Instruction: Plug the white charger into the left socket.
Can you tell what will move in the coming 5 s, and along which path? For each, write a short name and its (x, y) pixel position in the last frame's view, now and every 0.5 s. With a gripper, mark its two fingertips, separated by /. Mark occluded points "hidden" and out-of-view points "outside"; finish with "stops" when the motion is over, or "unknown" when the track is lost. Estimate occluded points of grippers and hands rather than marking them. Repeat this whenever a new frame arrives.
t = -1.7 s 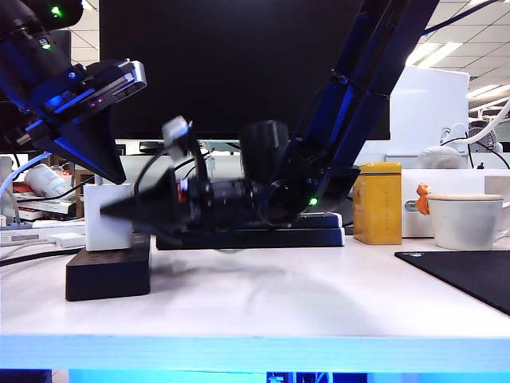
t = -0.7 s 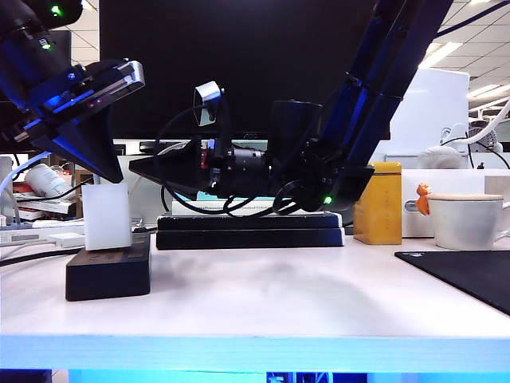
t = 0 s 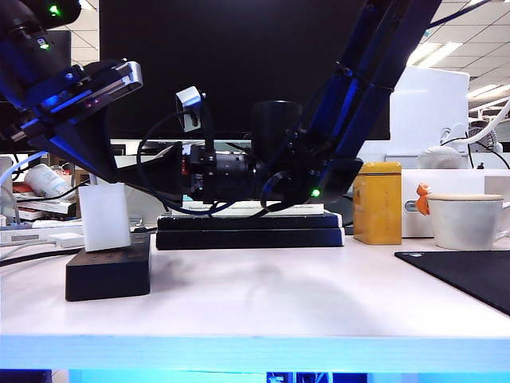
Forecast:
white charger: (104, 217) (105, 217) (106, 217) (105, 217) (106, 218) (110, 219) (108, 219) (103, 219) (94, 218) (89, 217) (89, 217)
black power strip: (110, 266) (110, 266) (109, 266) (109, 266) (108, 266) (108, 266) (108, 266) (105, 266) (99, 263) (95, 262) (95, 262)
robot's left gripper: (115, 186)/(116, 186) (114, 187)/(115, 186) (116, 187)/(117, 186) (115, 187)/(116, 186) (117, 189)/(118, 189) (118, 192)/(119, 192) (111, 191)/(112, 191) (99, 181)/(107, 179) (95, 171)/(135, 160) (98, 141)/(139, 133) outside
robot's right gripper: (111, 176)/(112, 177) (109, 177)/(110, 178) (114, 182)/(115, 183) (113, 186)/(114, 187) (120, 195)/(121, 196) (124, 234)/(125, 235) (127, 192)/(128, 194) (136, 167)/(137, 168) (141, 159)/(142, 160) (148, 155)/(148, 156) (169, 60)/(170, 62)

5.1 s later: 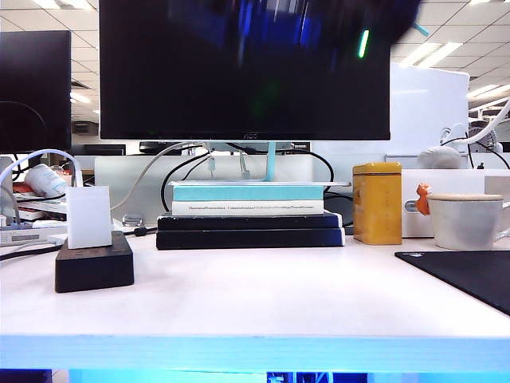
robot's right gripper: outside/(175, 2) outside outside outside (467, 62)/(470, 62) (499, 216)/(502, 215) outside outside outside outside outside

